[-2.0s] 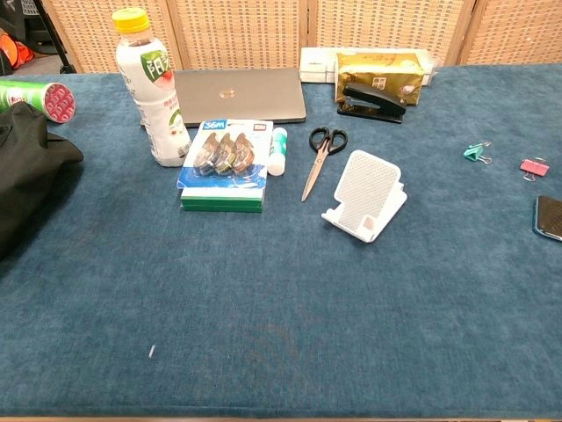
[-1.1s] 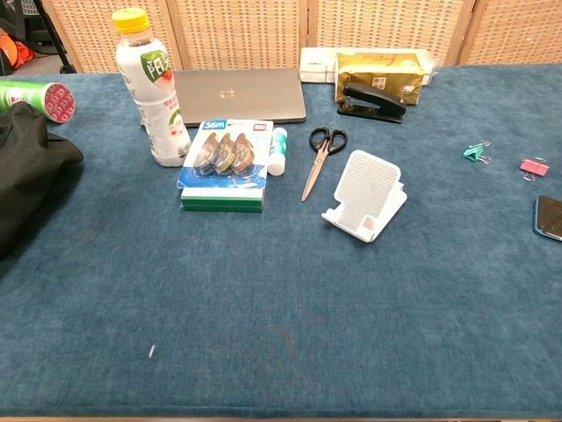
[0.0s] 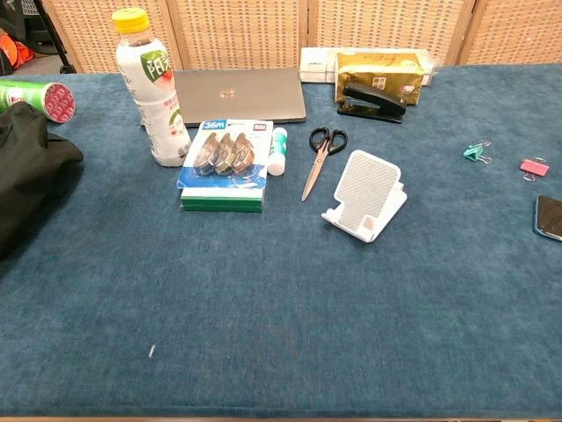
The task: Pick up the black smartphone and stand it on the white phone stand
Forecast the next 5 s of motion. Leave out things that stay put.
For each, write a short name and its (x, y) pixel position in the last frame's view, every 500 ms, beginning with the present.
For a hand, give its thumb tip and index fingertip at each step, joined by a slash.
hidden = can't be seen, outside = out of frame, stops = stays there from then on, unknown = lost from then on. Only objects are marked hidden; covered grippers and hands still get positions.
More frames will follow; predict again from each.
black smartphone: (559, 220) (559, 220) (555, 224) (542, 236) (519, 240) (500, 229) (500, 229) (500, 229) (500, 229) (504, 231) (512, 237)
right robot hand: outside outside outside outside outside outside (560, 236)/(454, 180) (557, 252)/(443, 194) (549, 267)/(437, 208) (544, 273)/(446, 218) (538, 267)/(468, 225)

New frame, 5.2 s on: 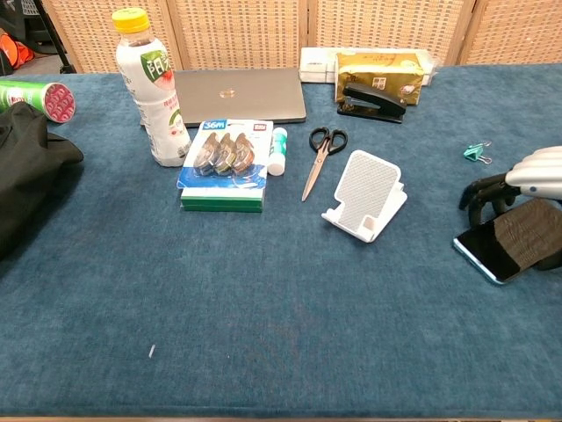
black smartphone: (515, 239) (530, 201) (499, 105) (414, 82) (379, 100) (378, 105) (393, 116) (392, 130) (383, 139) (380, 142) (379, 151)
right robot hand: (537, 266)/(475, 227) (559, 232)/(499, 191) (518, 142)/(460, 95) (441, 107)/(370, 73) (409, 129)/(338, 95) (408, 136)/(336, 110) (420, 148)/(342, 133) (416, 162)/(343, 149) (407, 170)/(335, 159) (405, 173)/(334, 164) (404, 181)/(332, 173)

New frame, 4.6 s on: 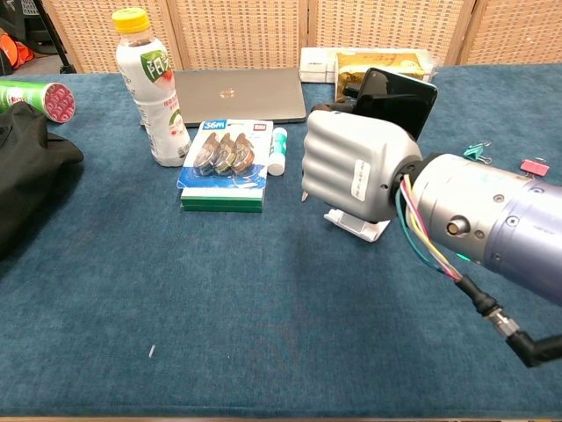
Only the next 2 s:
black smartphone: (381, 145) (378, 152) (380, 154) (363, 157) (367, 160)
right robot hand: (406, 176)/(335, 166) (403, 183)/(332, 175) (405, 185)/(333, 177) (406, 187)/(314, 179) (419, 175)/(305, 169)

